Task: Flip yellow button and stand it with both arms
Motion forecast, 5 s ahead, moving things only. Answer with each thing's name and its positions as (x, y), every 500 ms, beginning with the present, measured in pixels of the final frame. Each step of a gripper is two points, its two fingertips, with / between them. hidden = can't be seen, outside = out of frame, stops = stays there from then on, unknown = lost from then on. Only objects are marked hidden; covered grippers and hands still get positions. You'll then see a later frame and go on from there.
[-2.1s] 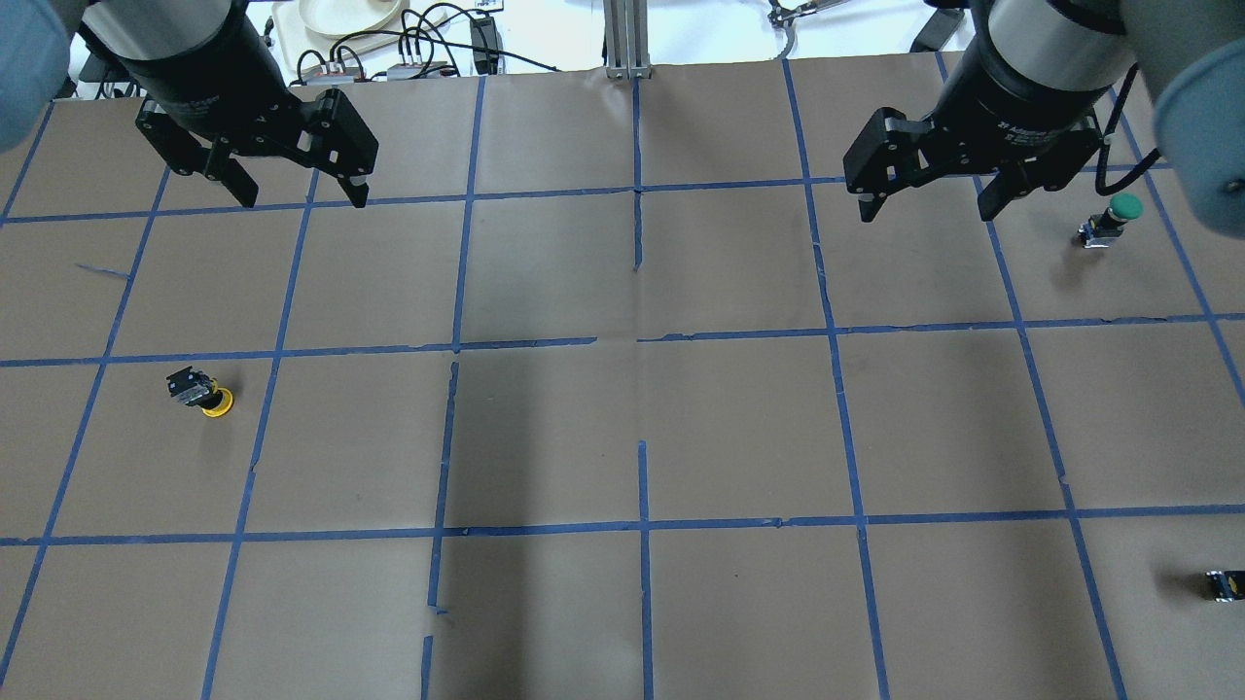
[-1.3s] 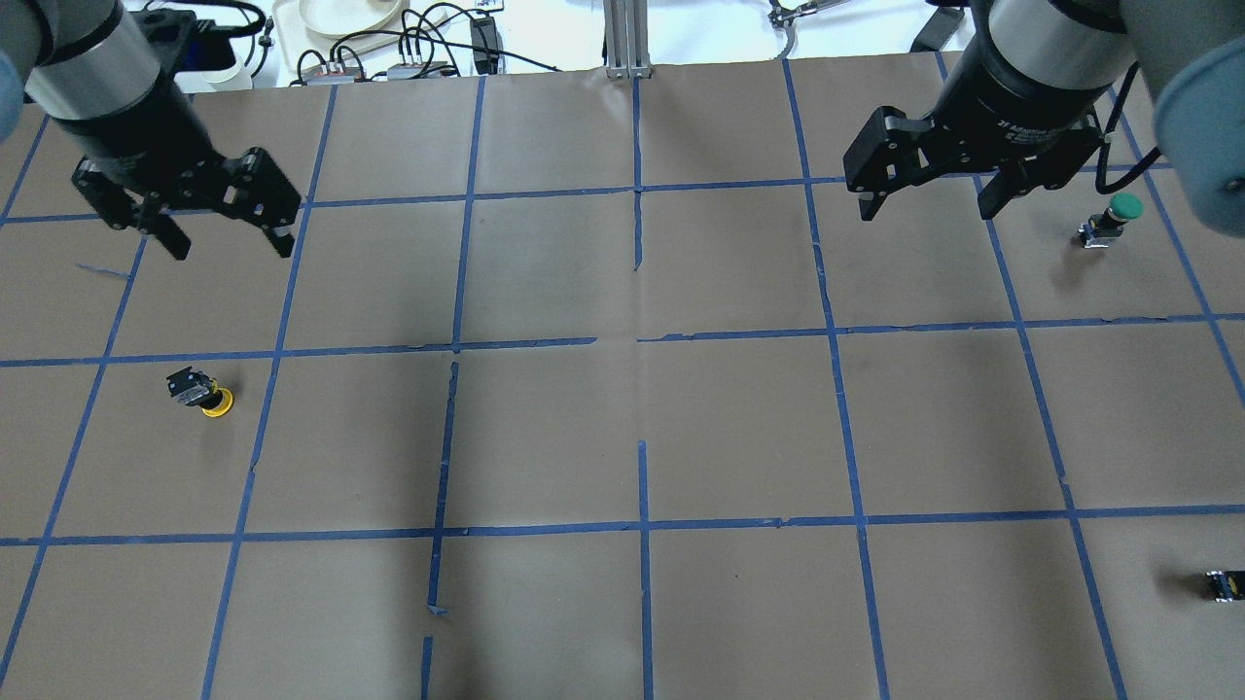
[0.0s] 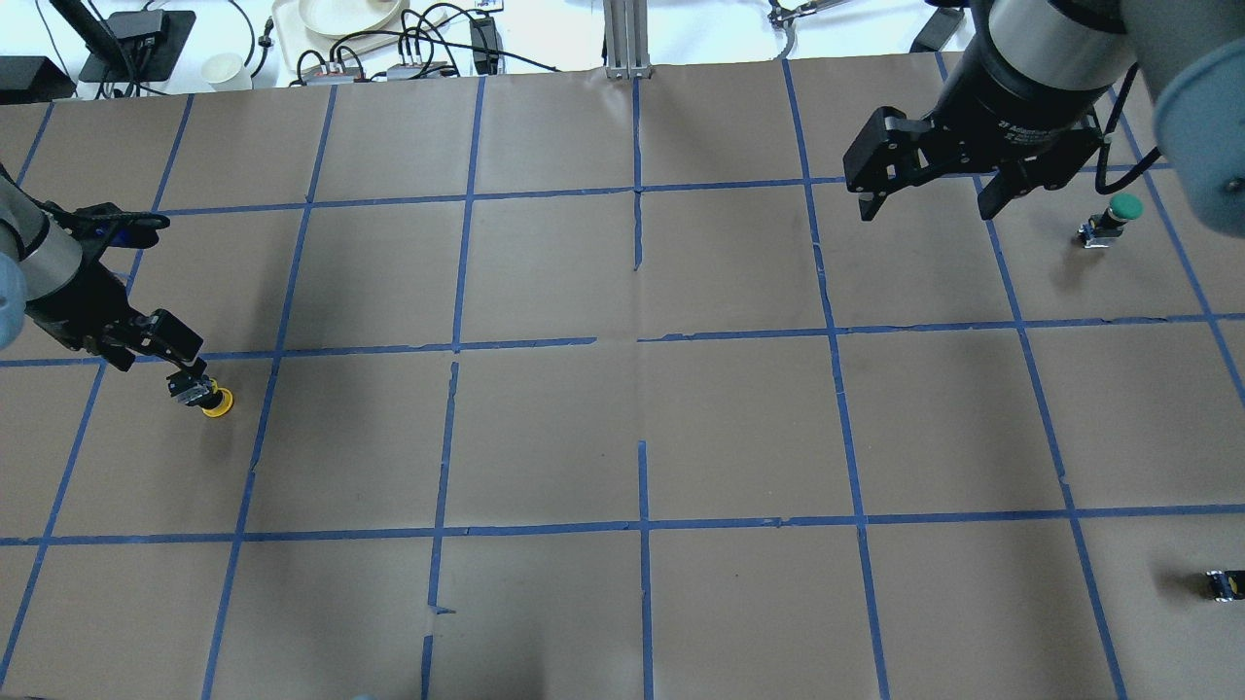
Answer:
yellow push button: (200, 393) (200, 393) (200, 393) (200, 393) (200, 393) (201, 392) (205, 382) (259, 322) (398, 230) (545, 122) (614, 72)
robot's left gripper: (136, 360)/(199, 373) (146, 347)/(194, 379) (167, 342)/(195, 388) (178, 351)/(202, 396) (185, 368)/(206, 410) (187, 377)/(202, 409) (185, 370)/(193, 388) (238, 306)/(245, 323) (384, 224)/(393, 230) (529, 126)/(538, 111) (604, 81)/(606, 51)

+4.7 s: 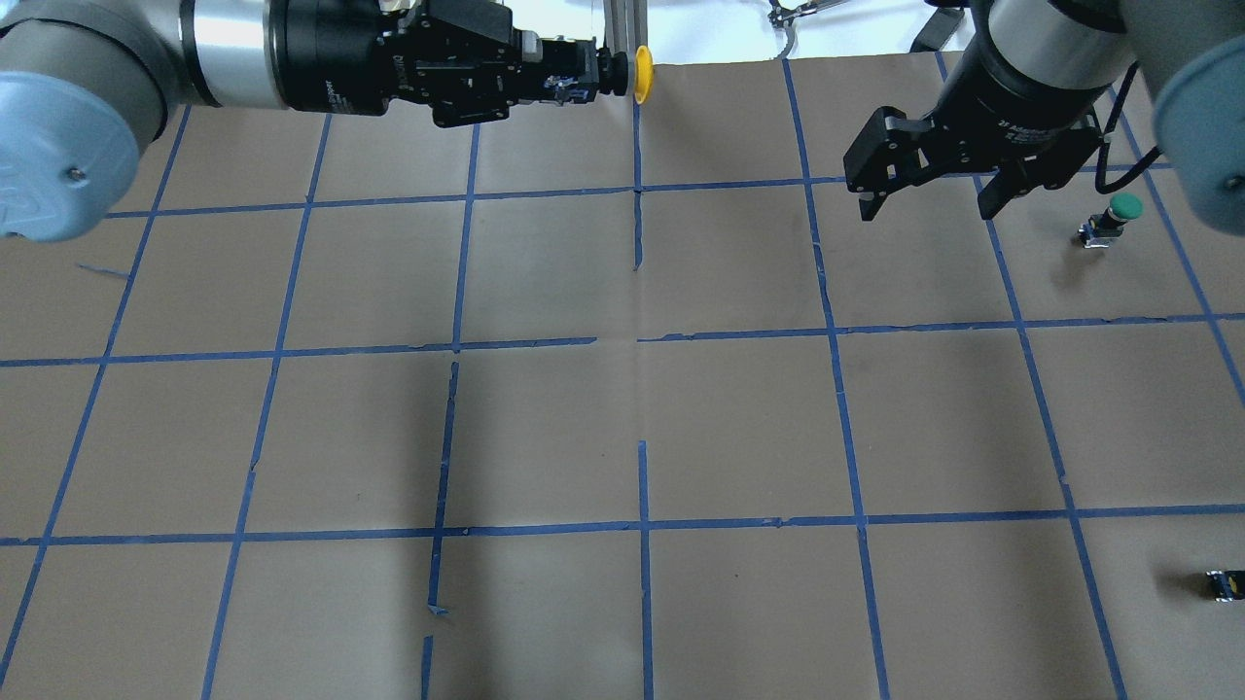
yellow push button: (593, 72) (633, 72) (661, 71) (683, 70) (693, 69) (700, 63) (702, 59) (710, 63) (712, 56) (715, 55) (755, 91)
robot's left gripper: (577, 88)/(583, 63) (619, 90)/(618, 58) (651, 90)/(650, 53) (669, 95)/(668, 58) (680, 92)/(680, 52) (682, 88)/(681, 48) (683, 84)/(683, 43) (692, 89)/(692, 48) (696, 90)/(696, 50) (689, 109)/(688, 30) (615, 142)/(620, 42)
robot's right gripper: (870, 211)/(980, 209) (892, 189)/(1003, 190) (933, 160)/(1036, 188) (906, 114)/(965, 209) (825, 6)/(852, 144) outside/(806, 123) outside/(785, 120) outside/(751, 104) (721, 13)/(735, 78) (726, 12)/(740, 75) (741, 16)/(756, 77)

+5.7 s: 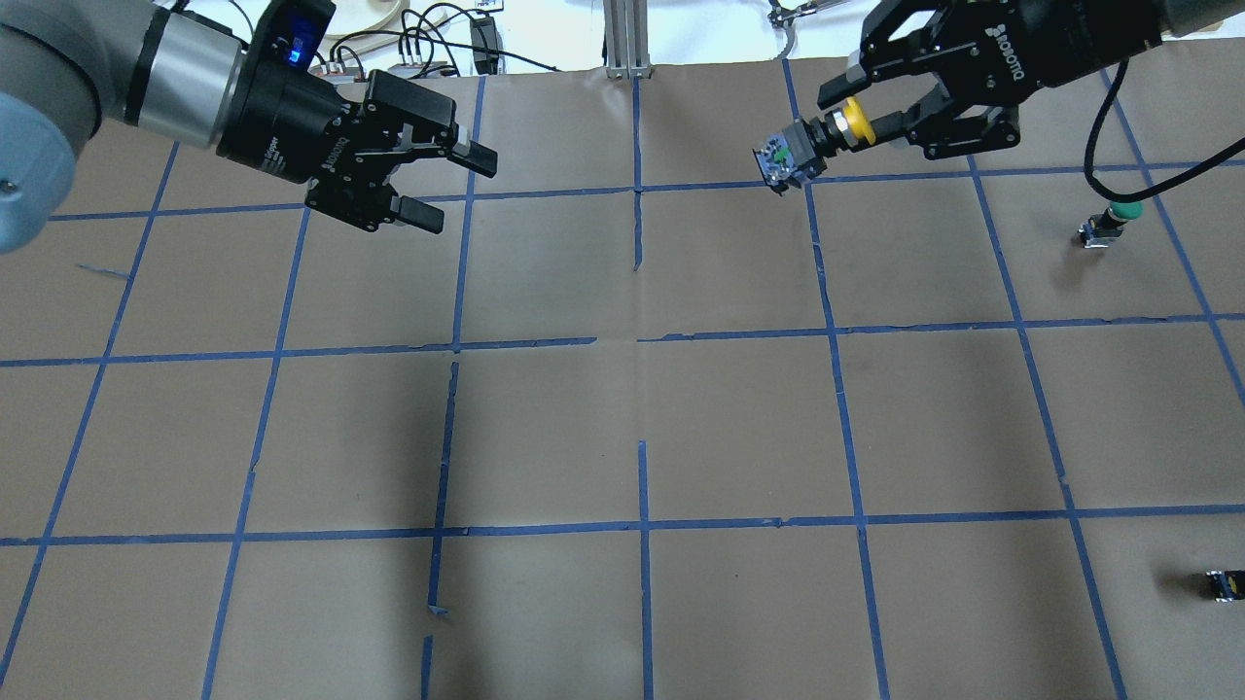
yellow push button: (813, 144) (930, 239) (1042, 291) (1151, 316) (1184, 342) (1176, 368) (1169, 391) stops
robot's left gripper: (451, 221)/(499, 168) (349, 235)/(430, 224) (301, 232)/(393, 240) (296, 227)/(390, 229) (297, 222)/(391, 224) (305, 209)/(400, 207) stops
robot's right gripper: (814, 95)/(841, 135) (909, 214)/(945, 221) (1028, 281)/(1055, 263) (1167, 312)/(1179, 282) (1191, 339)/(1198, 308) (1178, 372)/(1185, 342) (1184, 393)/(1199, 347) (1213, 366)/outside (1170, 275)/(1229, 225) (1114, 198)/(1190, 169) (977, 181)/(1067, 167)

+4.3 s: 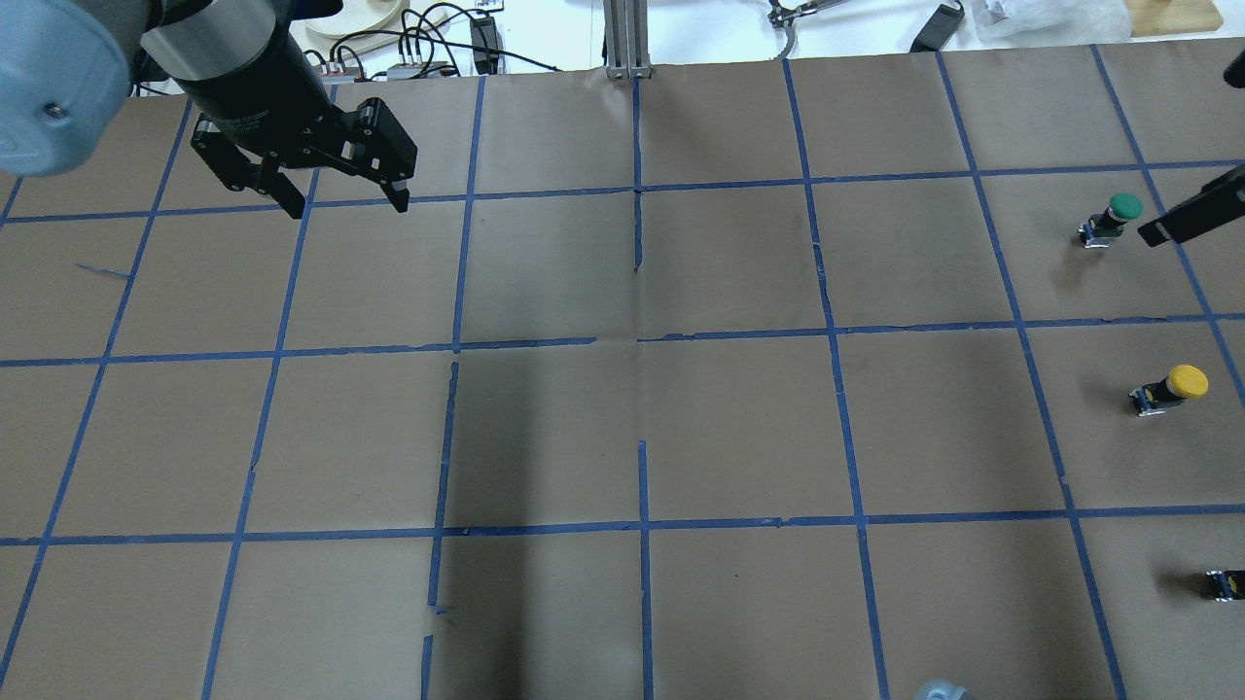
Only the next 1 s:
robot's right gripper: (1140, 214)/(1209, 177) (1031, 182)/(1117, 165) (880, 184)/(979, 173)

